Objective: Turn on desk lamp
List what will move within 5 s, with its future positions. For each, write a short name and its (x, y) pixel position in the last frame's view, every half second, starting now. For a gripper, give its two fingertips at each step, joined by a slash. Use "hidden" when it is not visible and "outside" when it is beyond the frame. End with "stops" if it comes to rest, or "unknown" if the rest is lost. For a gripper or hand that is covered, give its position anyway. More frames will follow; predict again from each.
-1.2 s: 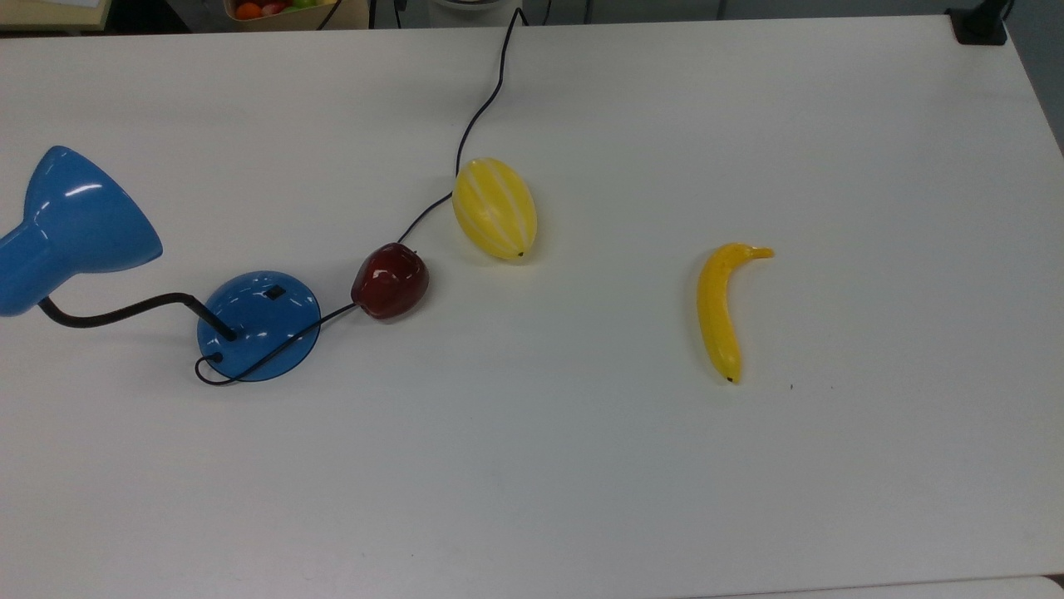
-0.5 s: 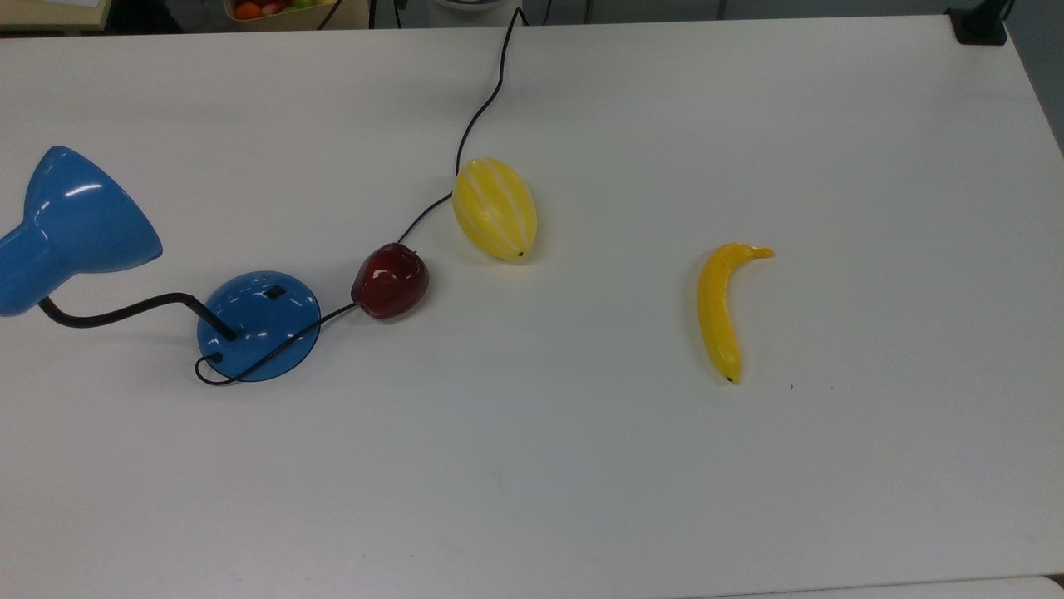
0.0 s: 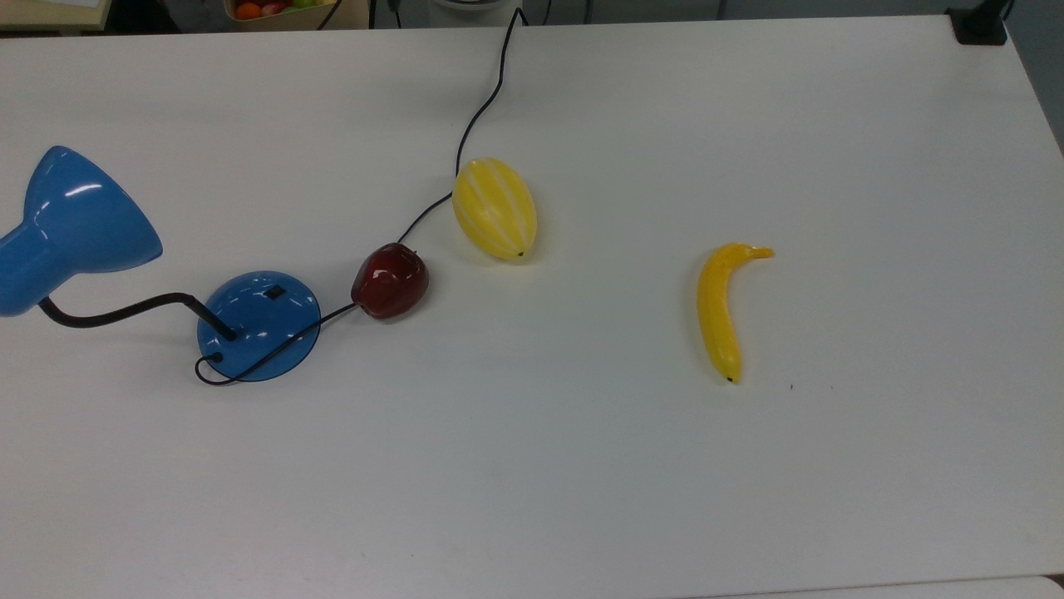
gripper: outside/(389, 4) (320, 24)/(340, 27) (303, 72)/(303, 72) (274, 127)/(274, 127) (250, 215)/(250, 216) (238, 249)/(238, 249) (245, 263)/(246, 263) (263, 273)/(264, 273) (263, 290)/(264, 290) (273, 293)/(273, 294) (272, 295)/(272, 295)

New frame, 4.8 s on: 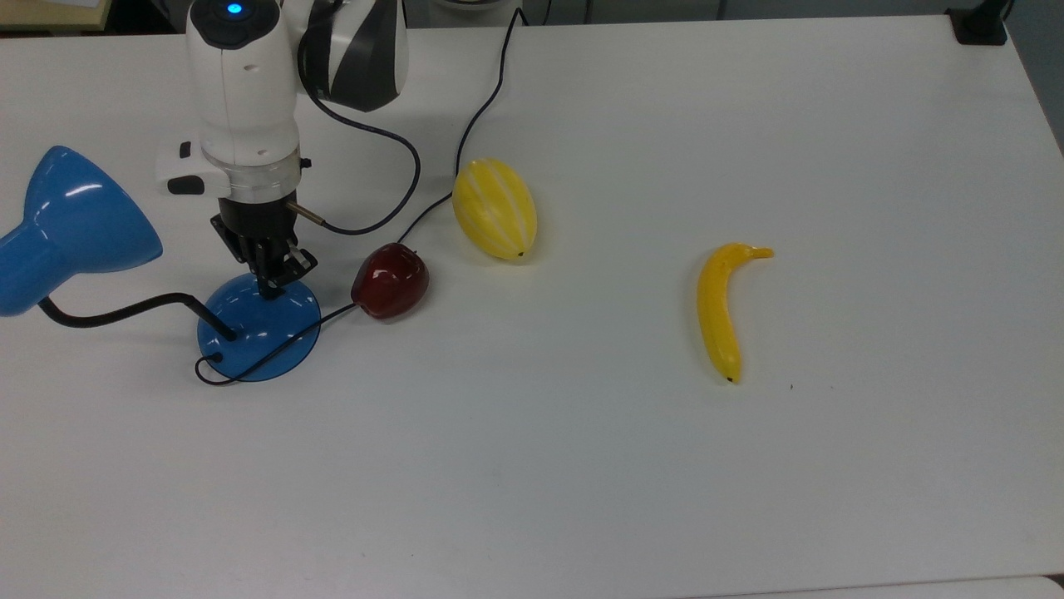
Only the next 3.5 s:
gripper: (272, 294)/(273, 294) (272, 296)/(272, 296) (271, 296)/(271, 296) (255, 273)/(255, 273) (336, 178)/(336, 179) (388, 66)/(389, 66) (375, 17)/(407, 20) outside

